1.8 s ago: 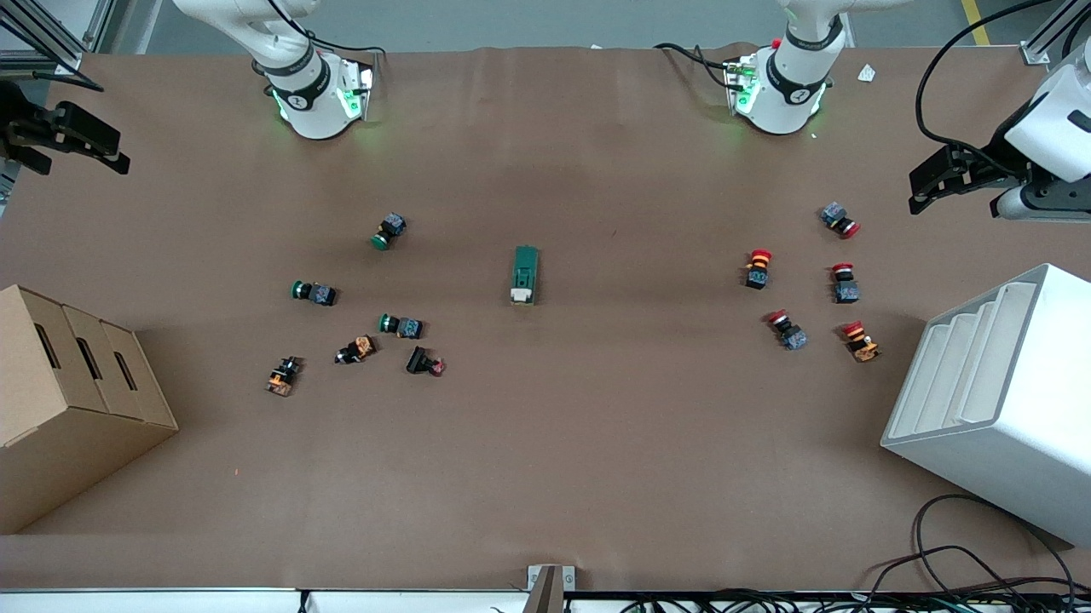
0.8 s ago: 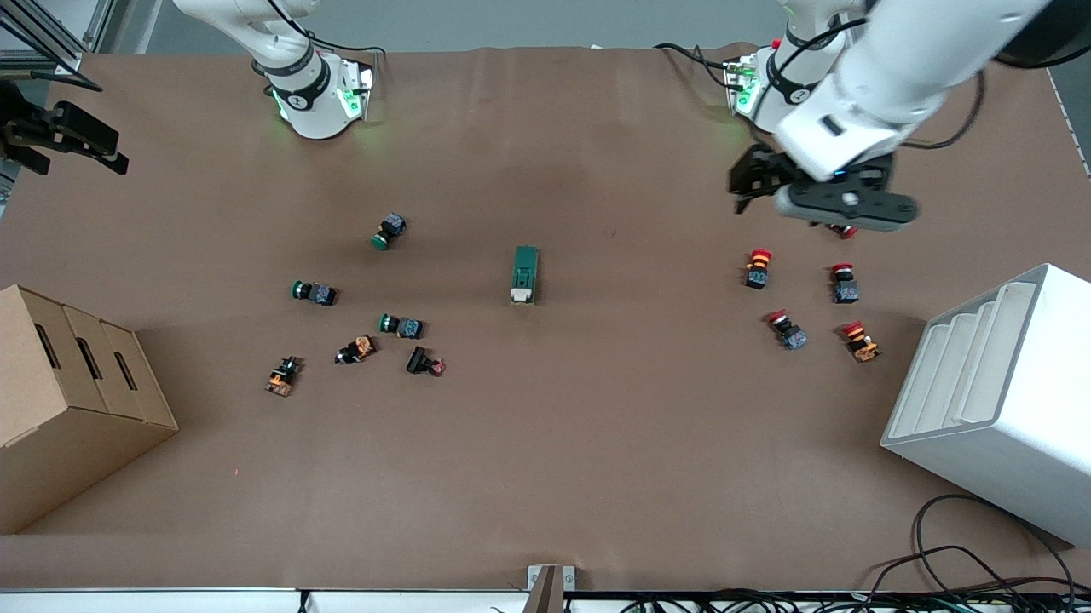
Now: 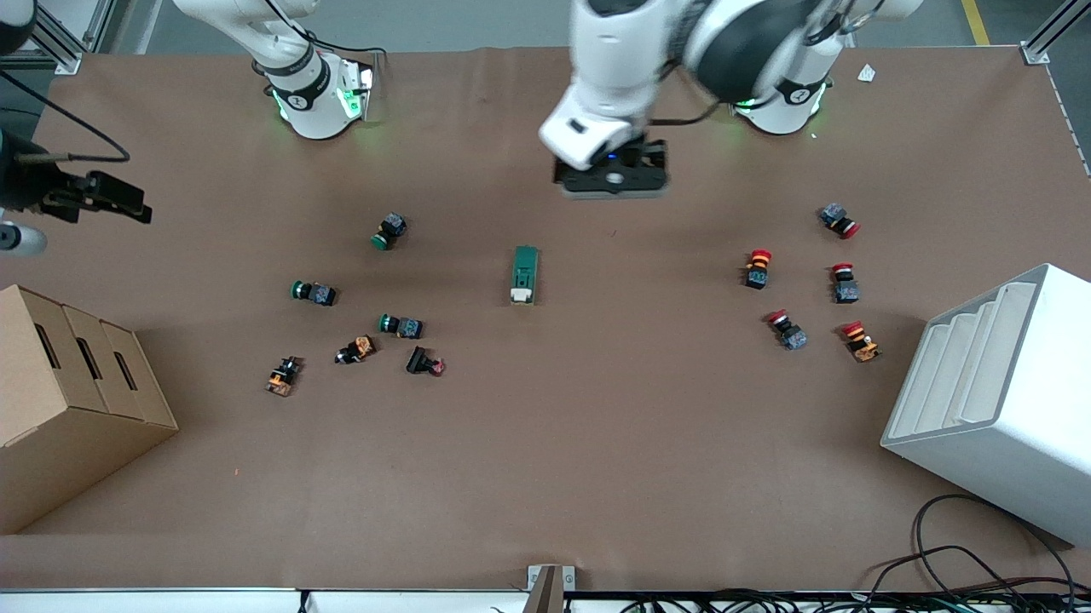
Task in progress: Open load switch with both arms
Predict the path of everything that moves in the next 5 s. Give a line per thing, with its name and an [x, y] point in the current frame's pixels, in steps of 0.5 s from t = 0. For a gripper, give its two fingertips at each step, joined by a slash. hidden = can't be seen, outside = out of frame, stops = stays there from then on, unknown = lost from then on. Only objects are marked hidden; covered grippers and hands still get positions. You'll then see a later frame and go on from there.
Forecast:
robot's left gripper: [579, 193]/[639, 191] [517, 205]/[566, 194] [507, 220]/[550, 207] [502, 241]/[544, 233] [502, 248]/[544, 246] [507, 267]/[549, 269] [508, 266]/[549, 268] stops
robot's right gripper: [80, 216]/[148, 216] [121, 258]/[182, 260] [259, 267]/[310, 290] [386, 273]/[419, 313] [471, 286]/[485, 332] [506, 278]/[514, 322] [511, 260]/[520, 303] [508, 249]/[518, 292] [509, 237]/[519, 280] [508, 227]/[519, 270] [511, 218]/[523, 261]

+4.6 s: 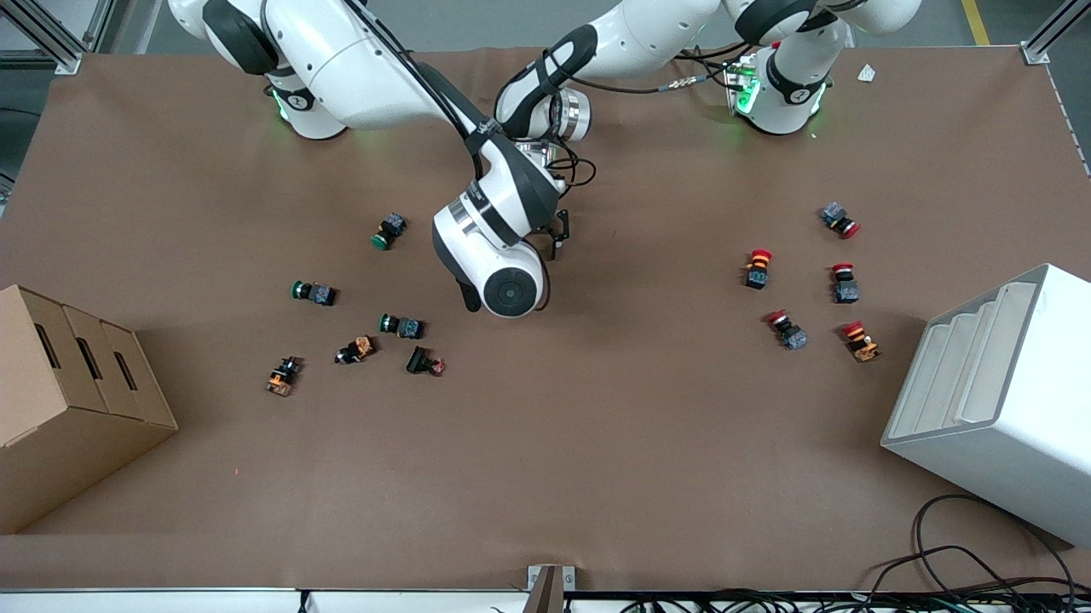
robot's left gripper: [511, 258]/[552, 261] [511, 259]/[552, 261] [511, 258]/[552, 260] [511, 258]/[552, 260] [511, 258]/[552, 260] [511, 258]/[552, 260] [509, 258]/[550, 261] [501, 258]/[543, 256] [490, 253]/[534, 246] [484, 249]/[532, 239] [502, 268]/[557, 259]
robot's right gripper: [509, 225]/[521, 268] [511, 217]/[523, 259] [509, 212]/[521, 254] [510, 211]/[522, 253] [509, 215]/[521, 256] [438, 259]/[467, 299] [280, 295]/[331, 321] [150, 313]/[212, 315] [103, 306]/[166, 306] [93, 296]/[159, 295] [82, 268]/[150, 267]

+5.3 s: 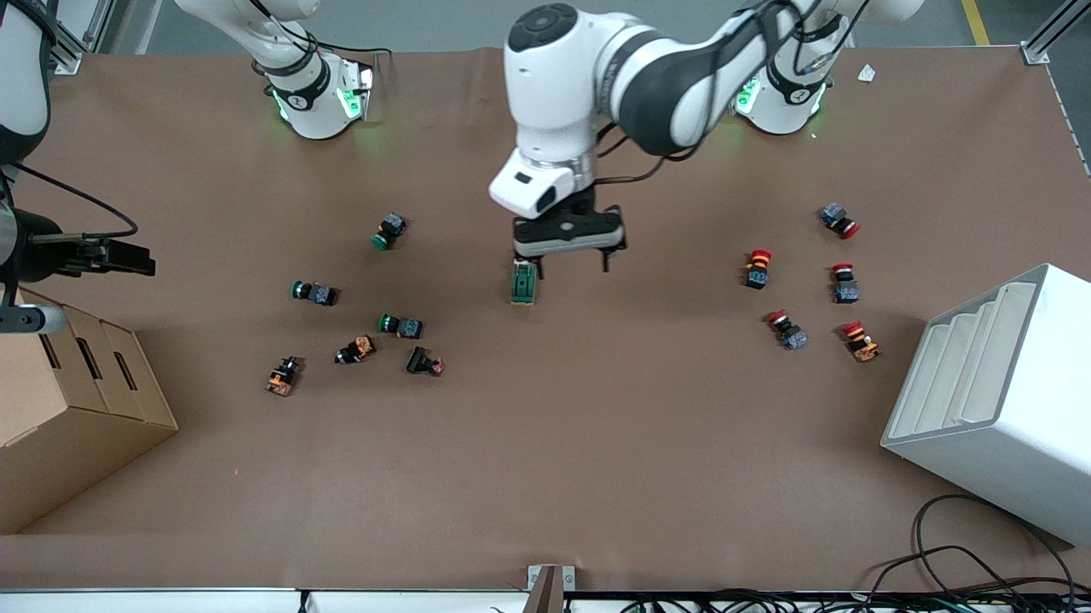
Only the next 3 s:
robot's left gripper: [543, 276]/[603, 269] [645, 284]/[713, 284] [750, 276]/[825, 290] [893, 243]/[971, 257] [910, 213]/[985, 224] [896, 196]/[969, 203] [887, 194]/[960, 198]
robot's right gripper: [82, 269]/[151, 268] [81, 241]/[152, 238] [59, 207]/[133, 205] [30, 174]/[108, 174] [54, 178]/[128, 177] stops

